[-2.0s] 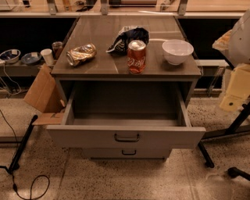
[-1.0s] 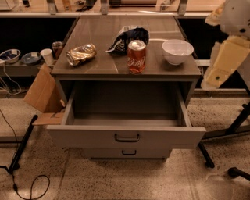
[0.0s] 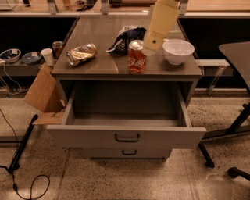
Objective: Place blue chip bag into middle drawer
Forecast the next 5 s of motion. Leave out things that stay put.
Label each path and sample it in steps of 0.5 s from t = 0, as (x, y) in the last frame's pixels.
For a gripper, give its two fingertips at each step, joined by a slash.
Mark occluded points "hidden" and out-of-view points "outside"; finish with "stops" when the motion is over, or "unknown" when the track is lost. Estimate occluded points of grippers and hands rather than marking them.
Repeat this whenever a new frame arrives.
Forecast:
robot gripper with yellow fingers: (148, 54)/(145, 48) (125, 59)/(123, 52) (116, 59)/(114, 53) (113, 59)/(111, 53) (110, 60)/(110, 54) (115, 58)/(117, 51) (118, 53)/(121, 47) (117, 53)/(120, 47) (111, 52)/(116, 46) (97, 51)/(104, 45) (91, 52)/(101, 45)

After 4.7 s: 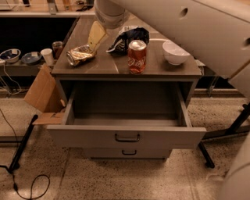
robot gripper with yellow fingers: (92, 51)/(100, 44) (90, 53)/(101, 45) (92, 54)/(105, 45) (96, 54)/(110, 45) (98, 53)/(114, 44) (99, 52)/(116, 43) (101, 50)/(119, 42) (100, 51)/(120, 42) (103, 52)/(123, 43) (104, 53)/(126, 43) (107, 54)/(129, 44)

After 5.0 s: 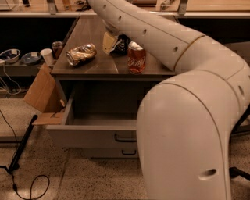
blue chip bag: (129, 40) (129, 40) (129, 41) (128, 41) (128, 41) (131, 35) (133, 27) (137, 20) (146, 16) (158, 19) (169, 22)
robot gripper with yellow fingers: (107, 54)/(129, 44) (111, 54)/(132, 44) (117, 50)/(130, 43) (122, 44)/(127, 42) (123, 43)/(126, 41) (125, 37)/(128, 35) (126, 29)/(129, 27) (130, 22)/(133, 21) (138, 19)/(141, 18) (150, 21)/(153, 19) (163, 23)/(166, 21)

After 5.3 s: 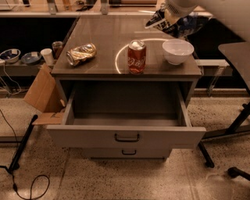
blue chip bag: (177, 23) (186, 27) (187, 35) (184, 43) (179, 47) (177, 61) (169, 75) (153, 88) (138, 98) (128, 106) (124, 109)
robot gripper with yellow fingers: (171, 24)/(174, 23) (179, 27)/(182, 26) (180, 35)/(183, 34) (178, 43)/(181, 42) (174, 47)/(177, 46) (172, 61)/(175, 60) (166, 75)/(169, 74) (149, 87)/(152, 86) (134, 97)/(137, 96) (124, 103)/(127, 102) (120, 105)/(123, 104)

